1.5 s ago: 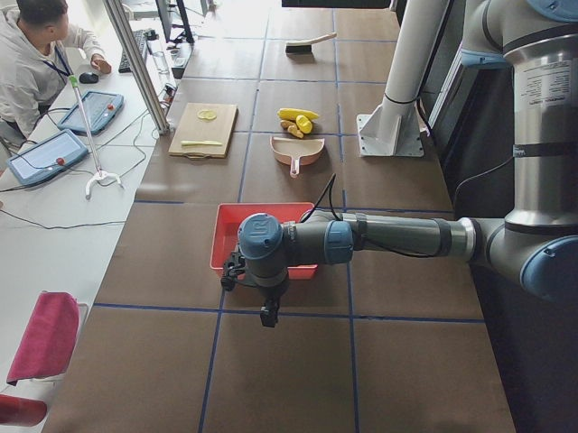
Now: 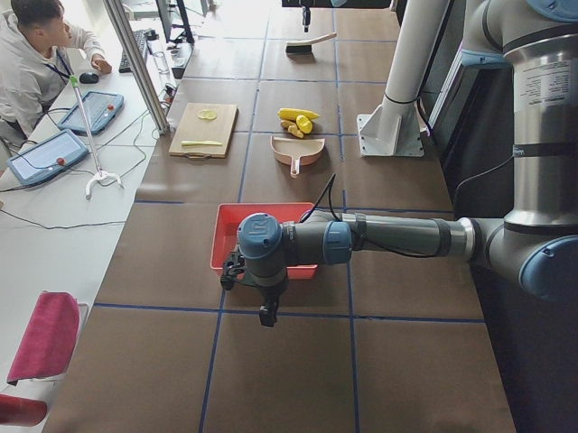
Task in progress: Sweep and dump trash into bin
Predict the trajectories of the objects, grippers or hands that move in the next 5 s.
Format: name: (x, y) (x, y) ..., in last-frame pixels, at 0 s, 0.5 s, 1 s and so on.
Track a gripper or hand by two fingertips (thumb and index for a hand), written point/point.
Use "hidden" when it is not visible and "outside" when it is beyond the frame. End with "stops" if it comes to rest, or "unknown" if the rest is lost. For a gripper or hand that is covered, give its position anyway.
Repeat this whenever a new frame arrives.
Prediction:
robot's left gripper: (274, 320)/(281, 287) (274, 319)/(281, 286) (274, 319)/(281, 286) (274, 320)/(282, 287) (273, 319)/(281, 287) (249, 309)/(263, 278) (233, 298)/(250, 269) (218, 253)/(242, 234) (230, 195)/(256, 186) (259, 160)/(283, 155) (279, 152)/(302, 150)
robot's right gripper: (306, 35)/(304, 29) (318, 43)/(316, 35) (322, 49)/(319, 41) (320, 50)/(319, 46) stops

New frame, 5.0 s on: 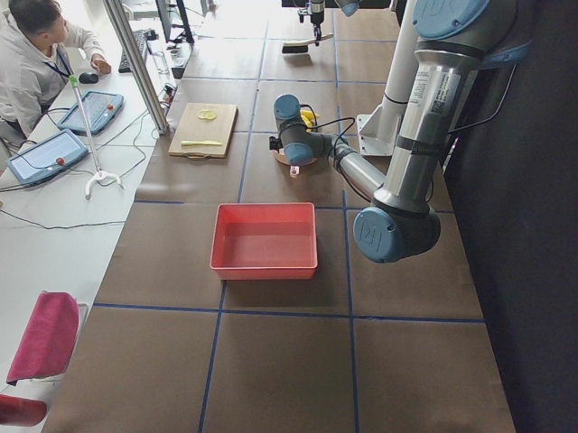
robot's left gripper: (280, 152)/(302, 150) (289, 157)/(310, 156) (291, 165)/(312, 163) (291, 166)/(311, 165) (295, 165)/(305, 164) (287, 165)/(295, 165) (280, 165)/(288, 165) (285, 158)/(294, 157) (292, 159)/(300, 159) stops

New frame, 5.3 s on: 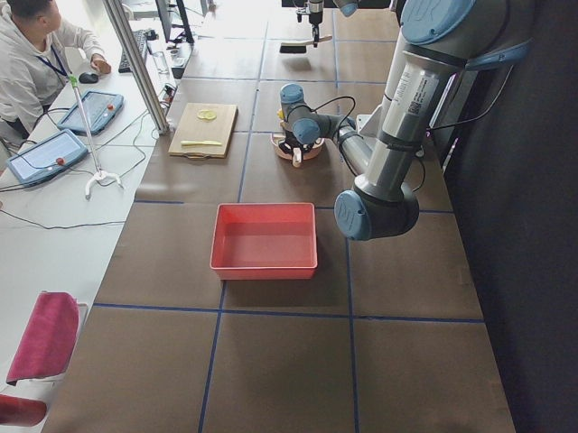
hand brush with black bristles: (301, 45) (302, 57) (304, 68) (305, 79) (307, 92) (310, 105) (312, 117) (312, 121) (310, 124) stops
yellow corn cob: (298, 115) (298, 115) (298, 115) (298, 115) (298, 118) (297, 122) (297, 126) (296, 131) (295, 135) stops
tan ginger root: hidden hidden hidden (292, 129) (289, 131) (287, 133) (285, 135) (285, 141) (286, 143) stops
hand in image (person's right) on the left: outside outside outside (29, 133)/(23, 143) (30, 131)/(25, 140) (32, 127)/(28, 137) (33, 124)/(30, 134) stops
robot's right gripper: (315, 51)/(314, 49) (313, 56)/(313, 55) (318, 68)/(318, 66) (321, 84)/(321, 82) (321, 101)/(321, 99) (324, 116)/(324, 114) (324, 123)/(324, 121) (323, 128)/(323, 126) (321, 135)/(321, 133) stops

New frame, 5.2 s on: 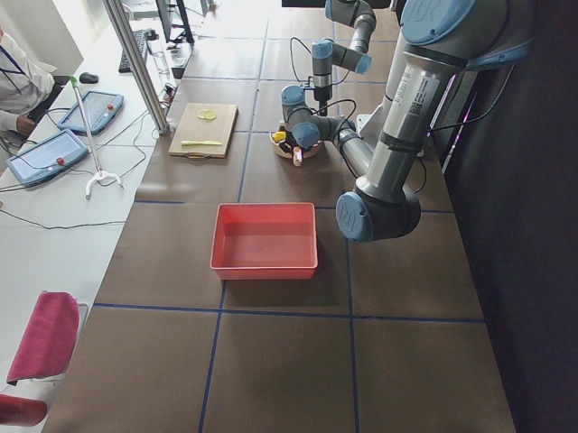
hand brush with black bristles: (308, 124) (305, 120) (303, 114) (303, 107) (302, 101) stops
beige dustpan: (297, 148) (297, 148) (296, 146) (294, 140) (291, 134) (277, 132) (263, 138) (248, 156) (237, 178) (230, 204) (224, 230)
yellow corn cob: (294, 136) (294, 136) (293, 133) (290, 127) (286, 122) (274, 120) (260, 126) (245, 143) (234, 164) (228, 190) (222, 217)
tan ginger root: (287, 145) (287, 145) (287, 143) (285, 138) (282, 133) (270, 131) (257, 138) (242, 157) (231, 179) (224, 207) (218, 234)
hand in image (person's left) on the right: outside outside outside outside outside outside (45, 43)/(49, 48) (56, 65)/(59, 71) (61, 77)/(65, 83) stops
robot's left gripper: (294, 158)/(302, 158) (294, 158)/(302, 158) (294, 158)/(302, 157) (293, 154)/(301, 153) (292, 146)/(300, 146) (281, 143)/(289, 142) (270, 150)/(278, 149) (258, 167)/(267, 165) (245, 202)/(255, 200) (236, 235)/(247, 233) (230, 256)/(242, 255)
robot's right gripper: (321, 131)/(321, 129) (320, 125)/(320, 122) (318, 120)/(318, 117) (318, 109)/(317, 105) stops

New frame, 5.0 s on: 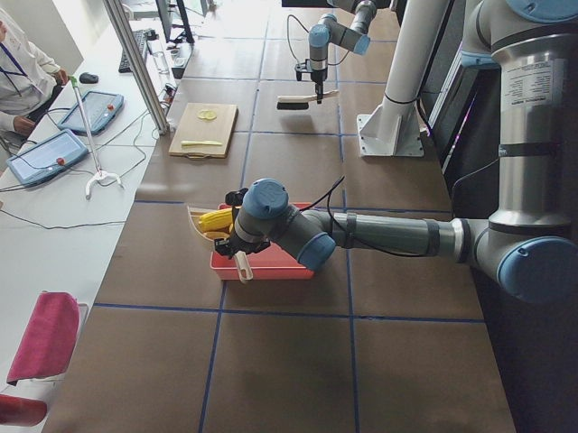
beige dustpan: (224, 232) (229, 244) (234, 255) (237, 258) (238, 257) (236, 241) (232, 211) (247, 188) (265, 166) (282, 146) (293, 147)
yellow corn cob: (222, 218) (241, 228) (260, 237) (264, 234) (262, 228) stops
yellow toy potato: (237, 229) (253, 237) (270, 245) (276, 246) (279, 244) stops
tan ginger root: (218, 235) (234, 243) (250, 251) (252, 249) (249, 244) (246, 241) stops
hand in image (person's right) on the left: (33, 124)/(31, 133) (24, 88)/(19, 86) (15, 52)/(7, 38) (18, 71)/(12, 64) (25, 108)/(21, 112) (28, 126)/(26, 135) (29, 127)/(26, 136) (23, 105)/(19, 109) (16, 78)/(11, 78) (10, 53)/(3, 49) (12, 55)/(5, 52)
robot's left gripper: (231, 257)/(242, 257) (236, 273)/(248, 274) (230, 276)/(241, 279) (219, 273)/(231, 277) (219, 272)/(230, 276) (223, 262)/(234, 265) (229, 237)/(240, 237) (239, 196)/(249, 195) (266, 163)/(275, 162) (280, 160)/(289, 159) (291, 160)/(299, 160)

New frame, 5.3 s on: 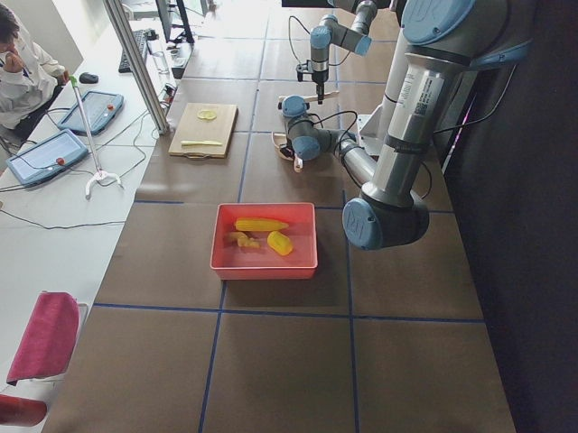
hand in image (person's left) on the right: (61, 79)/(63, 85) (61, 79)/(63, 85) (61, 79)/(63, 85) (62, 73)/(65, 78) (62, 59)/(70, 66) (64, 52)/(73, 57) outside outside outside outside outside
hand in image (person's right) on the left: (14, 56)/(6, 54) (21, 58)/(12, 60) (28, 61)/(18, 66) (26, 83)/(18, 89) (15, 125)/(12, 131) (12, 137)/(15, 145) (14, 138)/(18, 146) (17, 137)/(22, 144) stops
robot's left gripper: (295, 161)/(303, 161) (296, 160)/(304, 160) (287, 158)/(307, 158) (279, 151)/(301, 151) (253, 159)/(277, 158) (229, 189)/(254, 185) (213, 248)/(238, 235) (226, 316)/(243, 288) (234, 313)/(248, 282) (262, 326)/(271, 293) (265, 327)/(272, 294)

